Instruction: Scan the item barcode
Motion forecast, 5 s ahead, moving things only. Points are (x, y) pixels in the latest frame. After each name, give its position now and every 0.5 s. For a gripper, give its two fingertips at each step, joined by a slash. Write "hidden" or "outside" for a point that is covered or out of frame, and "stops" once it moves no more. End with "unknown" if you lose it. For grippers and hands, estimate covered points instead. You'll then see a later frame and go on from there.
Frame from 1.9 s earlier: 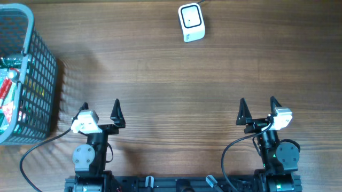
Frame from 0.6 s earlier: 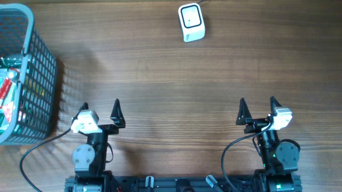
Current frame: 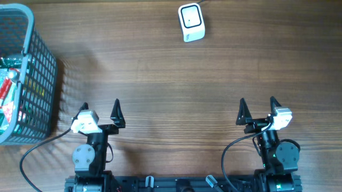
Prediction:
pink tissue pack: (10, 111) (10, 111) hidden (10, 111) (11, 112) hidden hidden hidden (35, 35) hidden (212, 92)
small jar with green lid: hidden hidden hidden hidden hidden hidden hidden hidden (74, 47) (198, 86) (205, 97)
robot's left gripper: (89, 103)/(116, 100) (60, 97)/(95, 94) (42, 55)/(75, 44) outside outside/(17, 92) (12, 121)/(31, 99) (22, 118)/(33, 106) outside (73, 49)/(87, 41) (193, 82)/(206, 80) (199, 99)/(224, 96)

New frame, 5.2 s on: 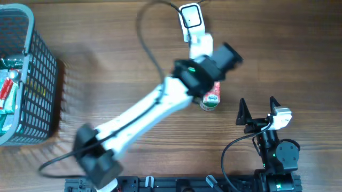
yellow bottle with silver cap: (27, 83) hidden (27, 83) (27, 75) (55, 57) (167, 82) (186, 87) (190, 87) stops
robot's left gripper: (186, 66)/(216, 65) outside (15, 89)/(32, 70) outside/(3, 60) (50, 55)/(55, 48) (170, 80)/(176, 76) (179, 88)/(195, 76) (130, 28)/(155, 13) outside outside/(16, 80) outside/(26, 90)

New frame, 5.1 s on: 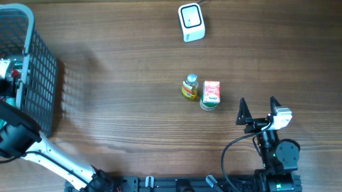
green 3M gloves package: (14, 94) (14, 94) (17, 93) (26, 94) stops
robot's left gripper: outside/(27, 91) (8, 96)/(22, 96) (2, 79)/(13, 77) outside outside/(7, 69) (5, 80)/(5, 80) outside outside/(14, 66) outside outside (12, 91)/(12, 91)

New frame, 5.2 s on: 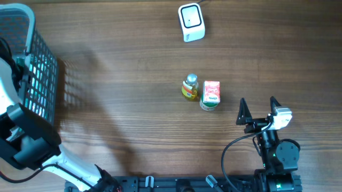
green 3M gloves package: (27, 93) (27, 93) (27, 93) (28, 93) (28, 93) (29, 94) (29, 94) (29, 94) (28, 94) (22, 90) (16, 69)
red stick sachet: hidden hidden hidden (30, 106) (30, 109) (30, 112) (30, 114) (30, 114) (30, 114) hidden hidden
robot's left gripper: (25, 92)/(26, 92) (10, 95)/(34, 78) (32, 83)/(42, 77) (23, 95)/(26, 91) (23, 118)/(38, 96) (26, 131)/(33, 106) (24, 130)/(30, 105) (18, 131)/(25, 105) (25, 135)/(32, 110) (18, 127)/(23, 108) (29, 108)/(30, 106)

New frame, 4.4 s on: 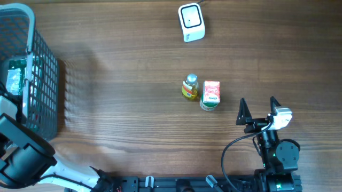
green 3M gloves package: (23, 94) (17, 73) (11, 53) (46, 51) (141, 78) (160, 86) (160, 90) stops
red stick sachet: hidden hidden hidden (40, 74) (133, 87) (154, 92) (157, 95) stops
mint green wipes packet: hidden hidden hidden hidden hidden hidden (143, 99) (143, 99) (150, 103) stops
robot's left gripper: (20, 130)/(26, 108) (23, 110)/(23, 109) outside (41, 64)/(43, 63) (135, 81)/(141, 76) (136, 99)/(157, 95) (134, 105)/(158, 104) (110, 91)/(121, 86) (117, 120)/(129, 115) (69, 98)/(69, 97) (23, 105)/(23, 104)

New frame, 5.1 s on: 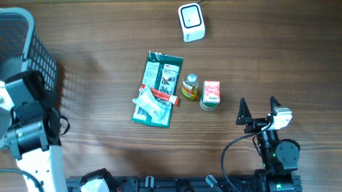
robot's left gripper: (29, 100)/(29, 100) (59, 87)/(83, 71) (64, 88)/(87, 72) stops
robot's right gripper: (242, 99)/(270, 97) (242, 99)/(270, 97) (242, 99)/(270, 97) (242, 99)/(270, 97) (242, 99)/(270, 97) (237, 103)/(262, 100) (239, 91)/(265, 90) (241, 99)/(266, 101) (242, 98)/(271, 101) (242, 98)/(271, 101) (229, 94)/(256, 95)

